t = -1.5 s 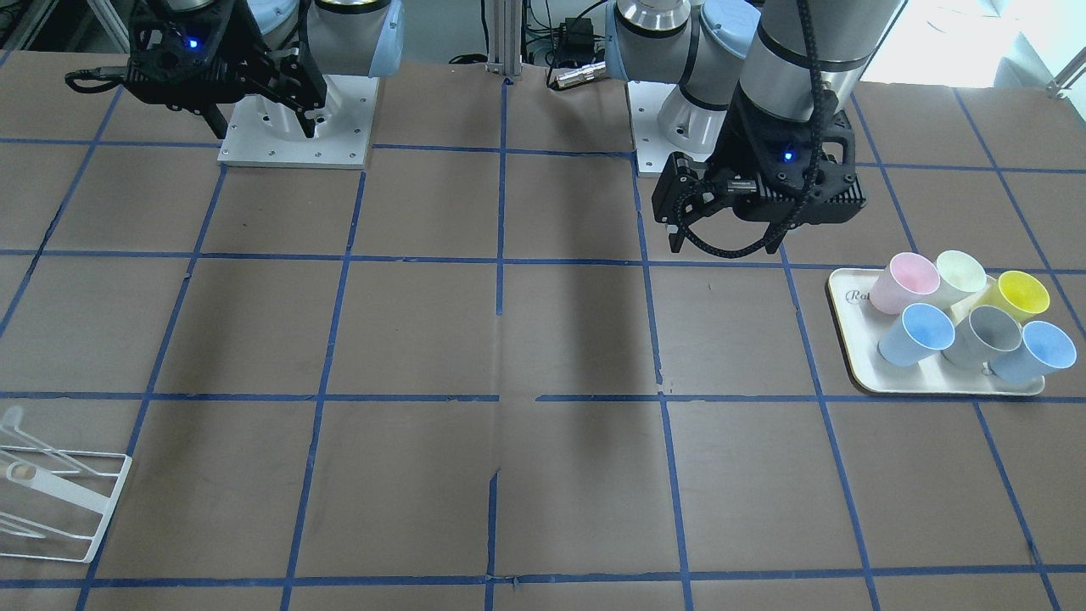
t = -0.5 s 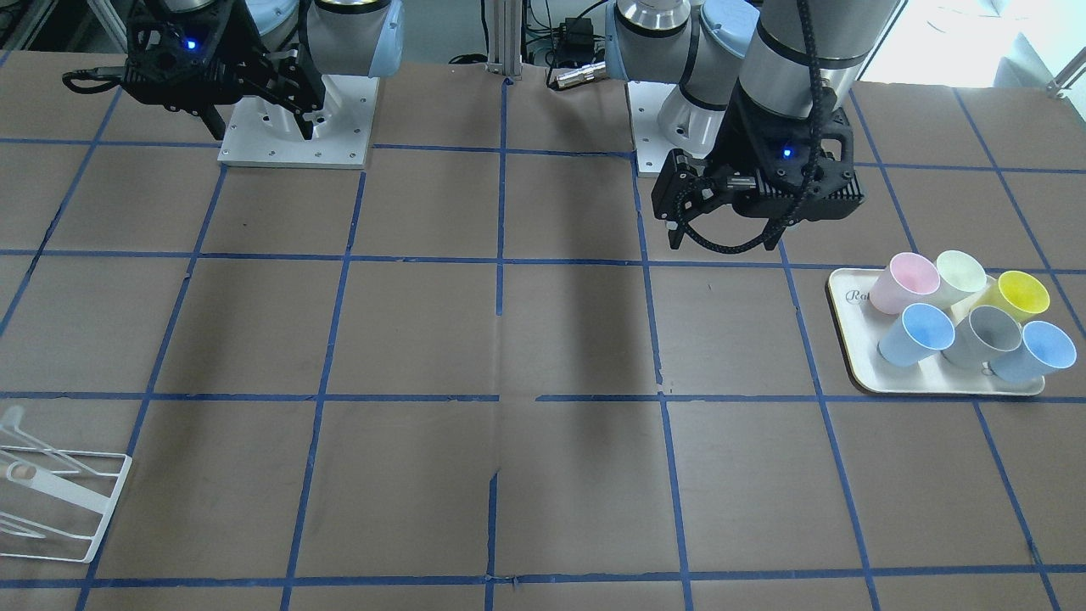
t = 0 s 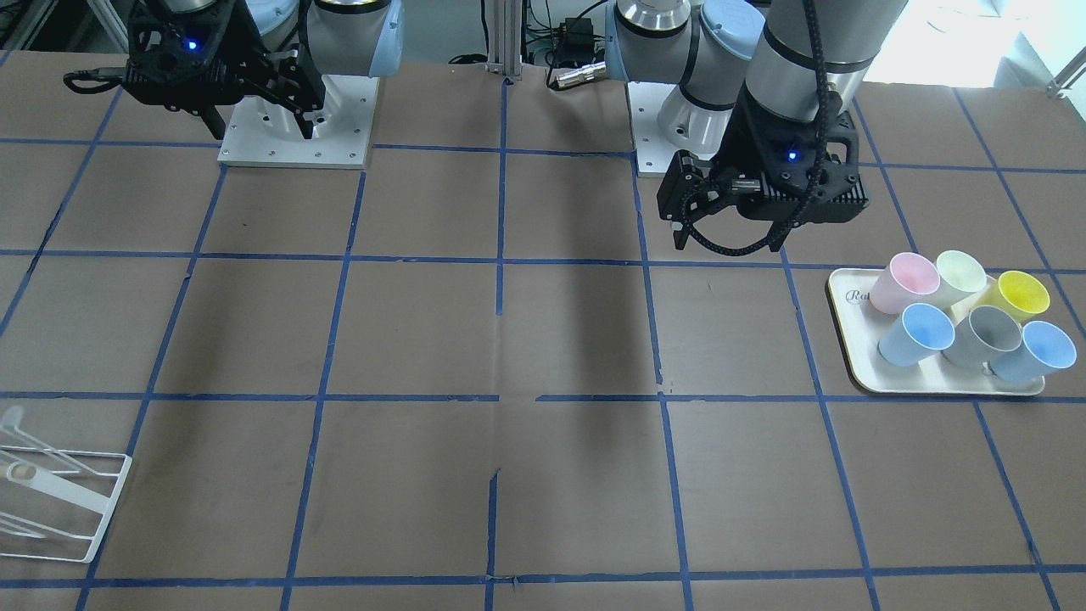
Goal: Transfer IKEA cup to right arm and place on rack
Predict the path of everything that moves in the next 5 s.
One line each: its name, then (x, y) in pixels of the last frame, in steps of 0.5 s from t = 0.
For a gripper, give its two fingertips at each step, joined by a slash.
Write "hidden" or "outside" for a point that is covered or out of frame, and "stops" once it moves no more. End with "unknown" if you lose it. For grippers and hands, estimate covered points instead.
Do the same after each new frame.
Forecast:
robot's left gripper: (769, 248)/(684, 245) (801, 249)/(717, 248) (890, 273)/(815, 268) (973, 334)/(905, 314) (999, 370)/(938, 340) (986, 374)/(928, 345) (965, 365)/(910, 338) (980, 359)/(923, 332) (993, 358)/(935, 331) (980, 350)/(927, 323) (969, 350)/(919, 324)
robot's right gripper: (305, 130)/(225, 131) (307, 124)/(228, 125) (312, 127)/(234, 128) (313, 132)/(235, 133) (312, 134)/(235, 135) (311, 135)/(233, 136) (311, 138)/(233, 138) (318, 139)/(241, 142) (334, 138)/(262, 145) (351, 137)/(307, 154) (372, 160)/(351, 167)

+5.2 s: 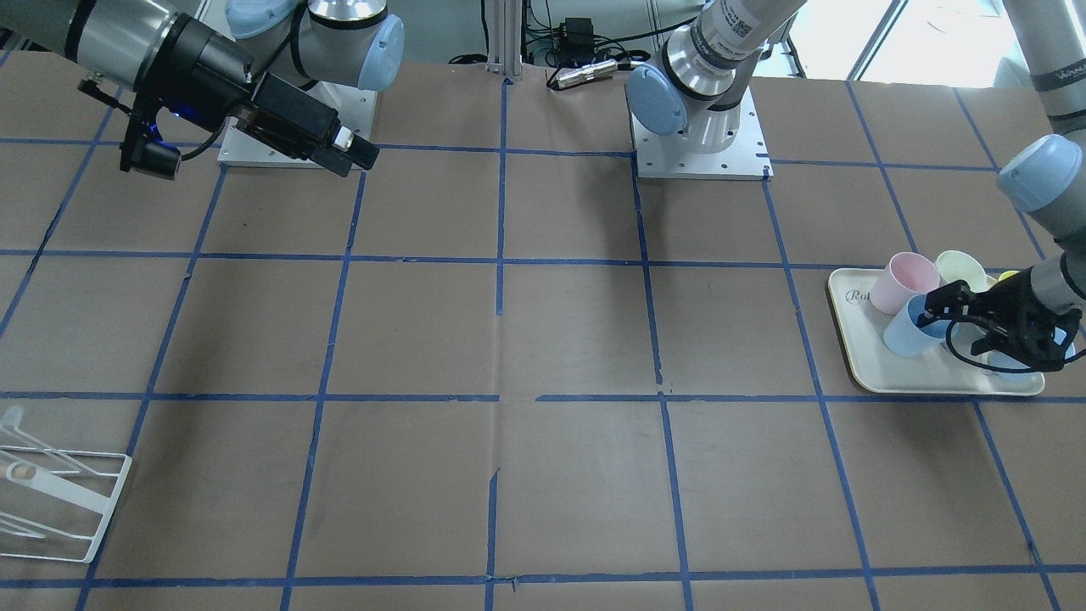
light blue cup: (915, 324) (915, 324) (861, 305) (801, 283) (737, 257) (652, 209) (567, 160) (490, 116) (475, 105) stops
robot's left gripper: (962, 350)/(916, 326) (941, 342)/(929, 336) (956, 345)/(954, 344) (899, 334)/(897, 333) (747, 271)/(747, 270) (636, 215)/(636, 213) (535, 171)/(535, 169) (495, 143)/(495, 142) (480, 134)/(479, 132) (479, 135)/(478, 129) (491, 153)/(490, 113)
robot's right gripper: (376, 167)/(359, 170) (370, 171)/(352, 180) (374, 160)/(361, 175) (374, 162)/(362, 177) (374, 156)/(373, 166) (388, 135)/(391, 147) (401, 131)/(408, 133) (437, 125)/(437, 117) (449, 122)/(448, 111) stops

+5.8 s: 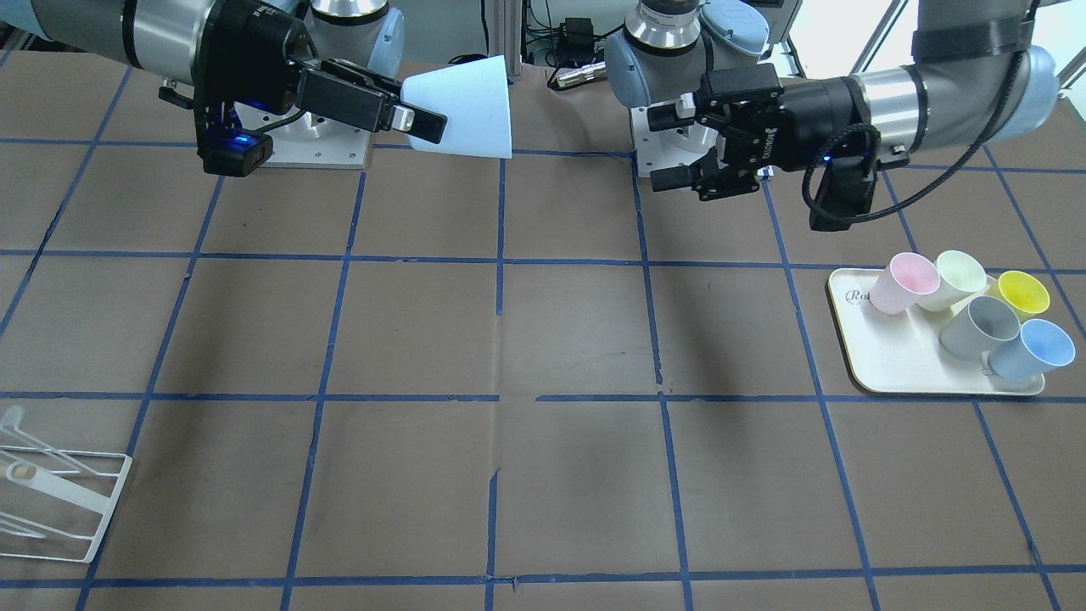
light blue cup: (460, 109) (417, 156) (350, 198) (240, 232) (120, 264) (74, 317) (37, 372) (23, 391) (10, 408) (14, 416) (17, 425)
robot's left gripper: (645, 179)/(642, 122) (736, 220)/(699, 197) (723, 257)/(653, 257) (728, 241)/(650, 253) (762, 243)/(687, 249) (771, 236)/(694, 241) (755, 221)/(672, 221) (746, 225)/(663, 219) stops
robot's right gripper: (437, 133)/(440, 121) (383, 186)/(375, 176) (328, 216)/(302, 206) (245, 232)/(206, 221) (118, 263)/(80, 245) (43, 334)/outside (26, 372)/outside (9, 392)/outside outside outside (1, 428)/outside

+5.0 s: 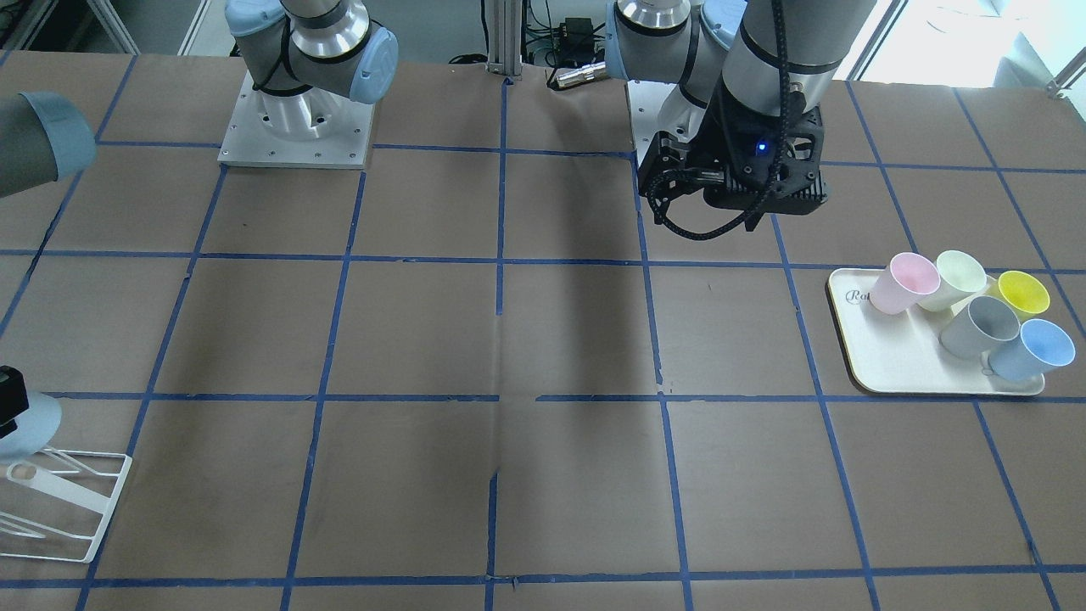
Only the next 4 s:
light blue cup: (17, 424) (20, 430) (23, 436) (33, 436) (43, 436) stops
robot's right gripper: (1, 427)/outside (6, 433)/outside (9, 444)/outside (14, 446)/outside (9, 436)/outside (46, 329)/outside (124, 206)/(57, 177) (229, 163)/(156, 148) (265, 190)/(184, 183)

